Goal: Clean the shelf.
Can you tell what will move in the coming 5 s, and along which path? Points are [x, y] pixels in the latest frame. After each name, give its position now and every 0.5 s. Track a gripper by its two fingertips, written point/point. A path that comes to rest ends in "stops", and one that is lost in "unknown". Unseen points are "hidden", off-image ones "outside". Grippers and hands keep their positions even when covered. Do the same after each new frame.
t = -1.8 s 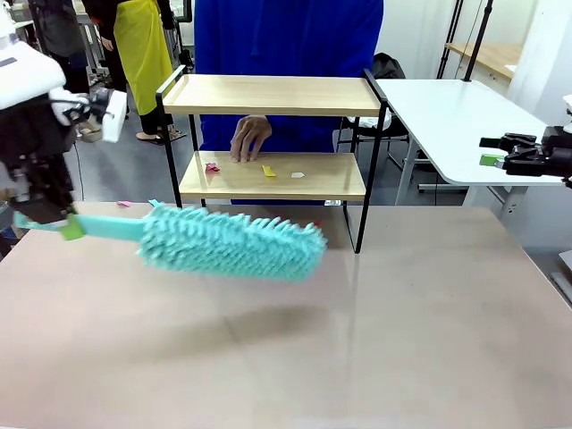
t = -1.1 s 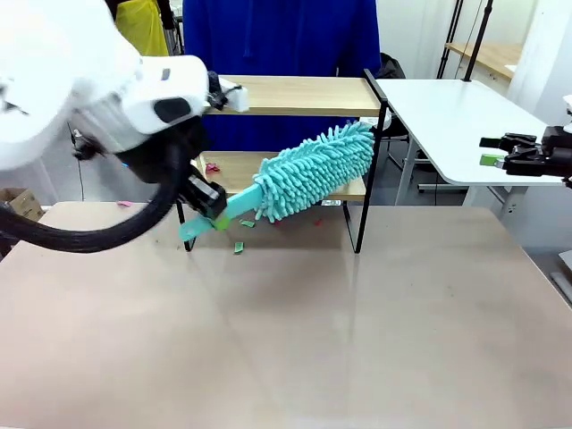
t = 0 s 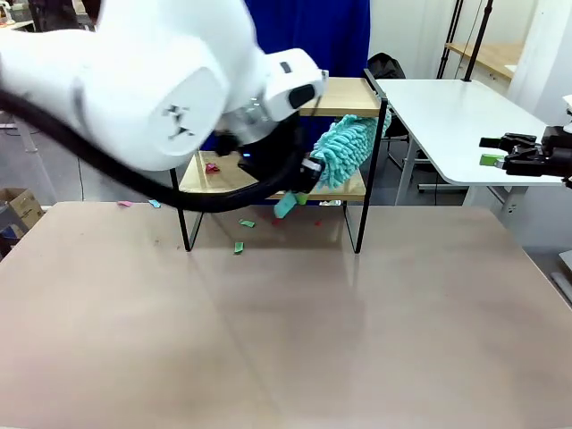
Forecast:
teal microfiber duster: [336, 159] [354, 161] [346, 164] [338, 166] [338, 167] [329, 169] [290, 171] [234, 173] [193, 174] [216, 169] [243, 193]
pink paper scrap: [211, 166] [211, 166] [211, 166] [211, 166] [211, 166] [211, 166] [206, 186] [198, 218] [191, 244] stops
narrow red paper scrap: [213, 169] [213, 169] [213, 169] [213, 169] [213, 169] [213, 169] [197, 185] [170, 212] [149, 233] stops
robot's left gripper: [305, 198]/[298, 196] [341, 201]/[334, 200] [339, 213]/[331, 212] [338, 210]/[331, 209] [344, 211]/[337, 211] [342, 213]/[335, 213] [287, 222]/[281, 222] [197, 235]/[190, 234] [176, 234]/[168, 233] [205, 215]/[198, 213] [221, 224]/[214, 221]

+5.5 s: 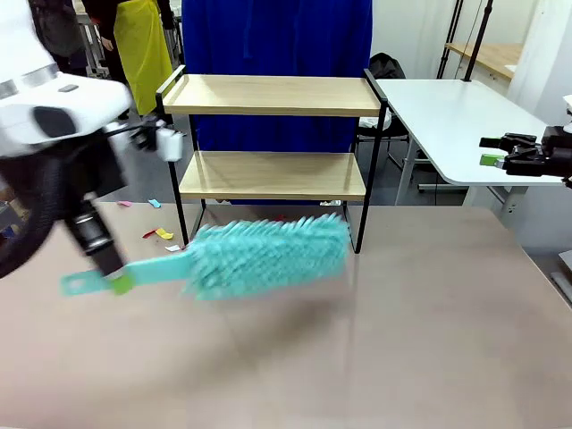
teal microfiber duster: [228, 261] [89, 305] [79, 285] [77, 286] [75, 288] [73, 289] [73, 289] [73, 289] [73, 289] [120, 284] [179, 278]
robot's left gripper: [137, 282]/[134, 277] outside outside outside outside outside outside outside outside outside [137, 289]/[132, 287]

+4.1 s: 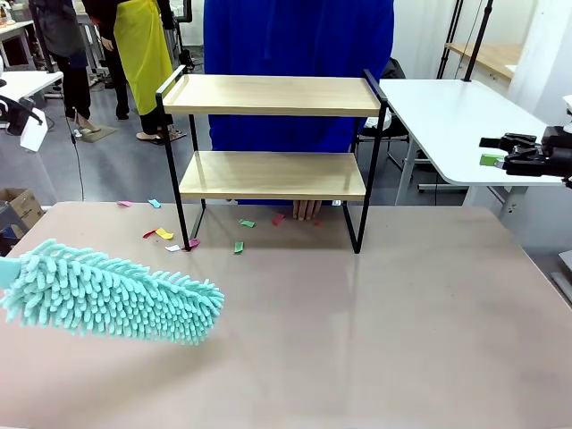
teal microfiber duster: [73, 289] [132, 283] [191, 277] [245, 270] [280, 261] [315, 253] [322, 243] [330, 233] [334, 233] [322, 234] [278, 240]
robot's left gripper: outside [15, 267]/[15, 263] [154, 301]/[149, 299] [162, 303]/[157, 301] [236, 300]/[229, 298] [290, 292]/[283, 291] [316, 277]/[309, 277] [334, 267]/[328, 267] [345, 275]/[339, 276] [340, 277]/[334, 277] [290, 284]/[284, 285]

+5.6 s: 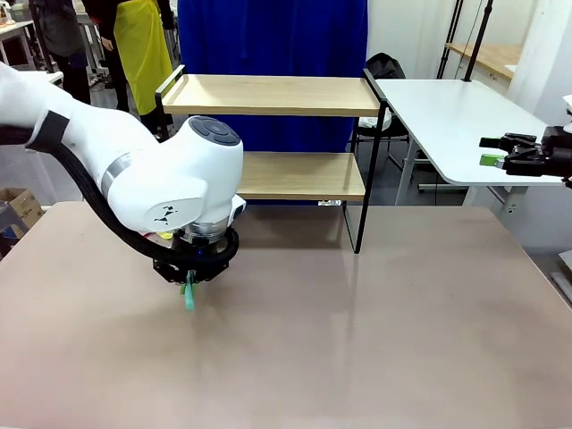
teal microfiber duster: [206, 243] [213, 242] [213, 232] [221, 241] [195, 253] [161, 265] [119, 261] [90, 259] [85, 260] [111, 258] [177, 251]
robot's left gripper: [193, 291]/[187, 291] [201, 288]/[195, 288] [209, 276]/[202, 275] [193, 276]/[186, 275] [163, 276]/[159, 273] [64, 284]/[63, 280] outside outside outside outside [30, 231]/[34, 226]
robot's right gripper: [480, 143]/[481, 158] [480, 143]/[481, 158] [480, 143]/[481, 158] [480, 143]/[481, 158] [480, 143]/[481, 158] [480, 143]/[481, 158] [480, 143]/[481, 158] [480, 143]/[481, 158] [480, 143]/[481, 158] [481, 136]/[484, 151] [478, 78]/[499, 84]

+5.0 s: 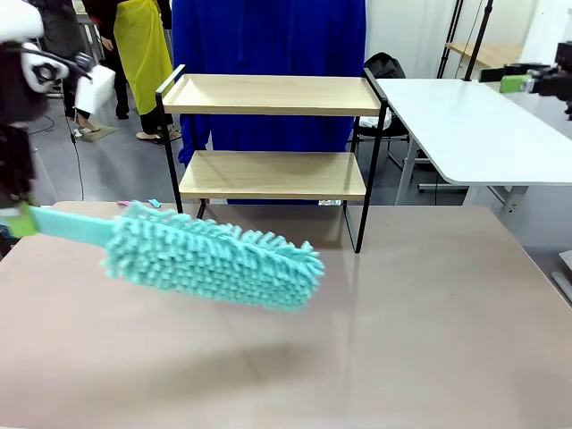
teal microfiber duster: [177, 251] [254, 255] [282, 253] stops
robot's left gripper: [30, 231]/[34, 226] [137, 250]/[139, 245] [162, 257]/[164, 252] stops
robot's right gripper: [478, 78]/[499, 84] [433, 124]/[454, 127] [428, 154]/[444, 163] [415, 202]/[432, 218] [415, 217]/[430, 239] [392, 226]/[410, 247] [382, 243]/[407, 266] [365, 249]/[390, 275] [350, 249]/[373, 274] [352, 256]/[375, 281] [354, 253]/[377, 278]

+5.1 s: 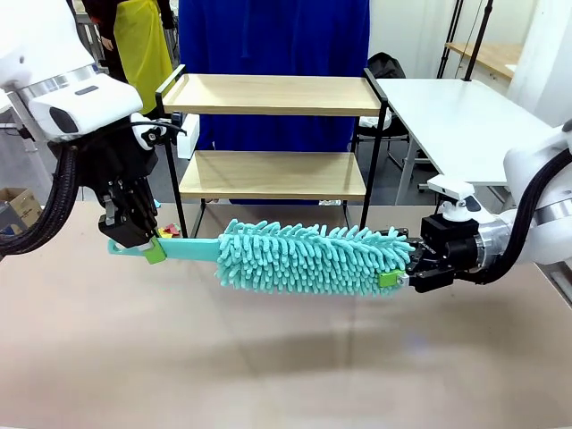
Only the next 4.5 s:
teal microfiber duster: [282, 256] [281, 256] [277, 253] [277, 253] [276, 255] [275, 256] [286, 216] [351, 94] [453, 25] [509, 72]
robot's left gripper: [162, 258]/[164, 253] [161, 257]/[163, 252] [161, 257]/[162, 252] [158, 260]/[163, 247] [151, 251]/[162, 222] [67, 192]/[92, 168] [28, 194]/[58, 171] stops
robot's right gripper: [353, 254]/[376, 279] [342, 259]/[347, 266] [345, 260]/[346, 261] [344, 258]/[348, 263] [344, 259]/[348, 264] [344, 260]/[347, 264] [347, 251]/[351, 255] [414, 105]/[415, 109] [531, 34]/[526, 34] [570, 80]/[562, 80]

